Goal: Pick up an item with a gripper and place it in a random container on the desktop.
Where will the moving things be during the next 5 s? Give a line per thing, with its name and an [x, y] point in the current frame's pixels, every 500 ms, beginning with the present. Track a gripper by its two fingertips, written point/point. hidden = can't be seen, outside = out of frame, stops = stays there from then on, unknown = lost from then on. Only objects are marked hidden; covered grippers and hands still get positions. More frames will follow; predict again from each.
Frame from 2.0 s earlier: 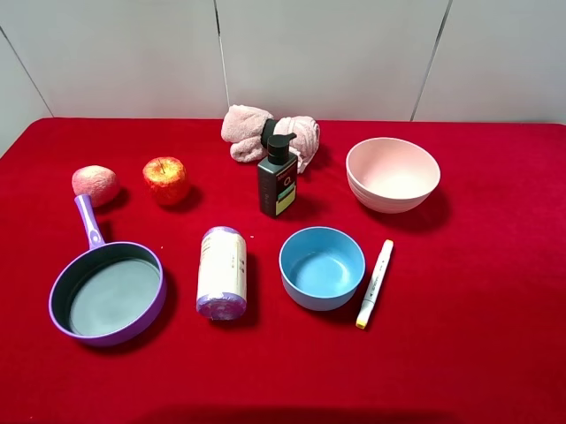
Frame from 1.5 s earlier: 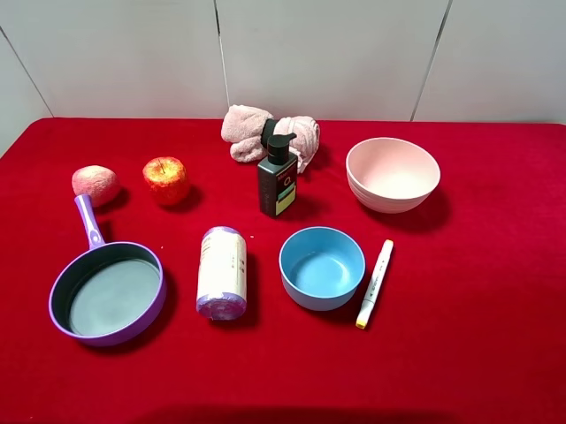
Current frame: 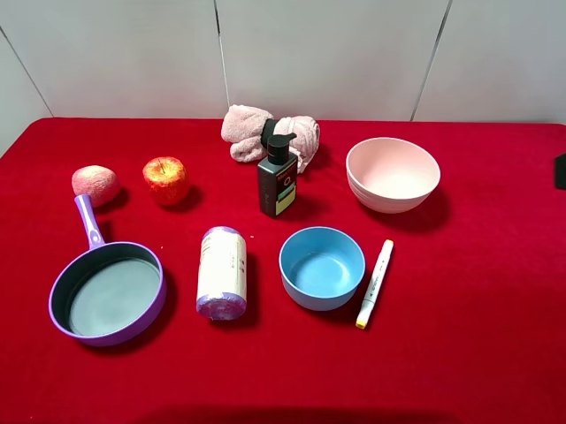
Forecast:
black gripper: [556, 186]/[564, 175] [476, 183]/[553, 169] [363, 179]/[453, 160] [264, 185]/[357, 161] [229, 205]/[318, 183] [209, 228]/[293, 211] [190, 251]/[268, 238] [188, 266]/[261, 253] [191, 276]/[261, 262] [198, 282]/[262, 268] [205, 280]/[257, 269]

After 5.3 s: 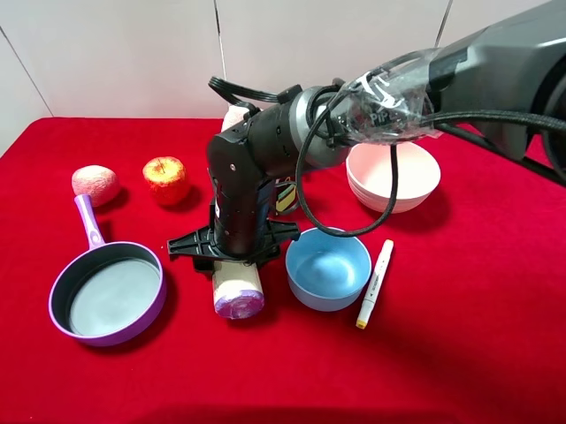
purple bag roll with white label: [234, 273] [233, 259] [227, 232] [239, 201] [262, 170] [314, 142] [365, 120] [406, 123] [407, 142] [402, 162] [393, 168]
black gripper: [210, 279]/[255, 270] [206, 263]/[254, 254] [198, 238]/[249, 225] [207, 209]/[260, 192] [226, 178]/[279, 159] [280, 151]/[329, 132] [331, 128]/[378, 110] [374, 132]/[418, 115] [377, 151]/[417, 136] [374, 170]/[412, 154] [365, 177]/[414, 161]

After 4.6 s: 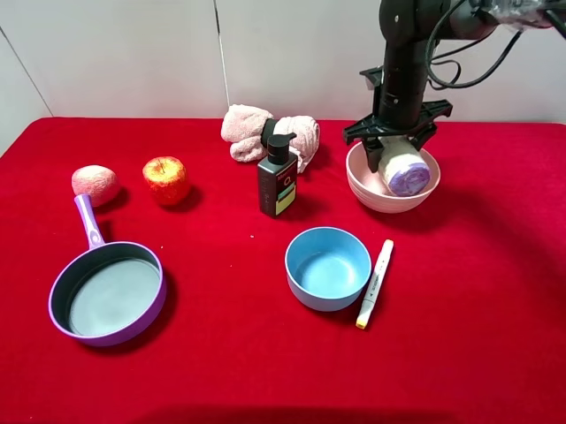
purple bag roll with white label: [402, 164] [392, 169] stops
black gripper: [373, 172]/[411, 156] [364, 177]/[415, 161] [367, 171]/[421, 152] [371, 136]/[432, 121] [382, 111]/[451, 100] [413, 137]/[491, 125] [458, 164]/[536, 151] [490, 181]/[564, 168] outside outside outside

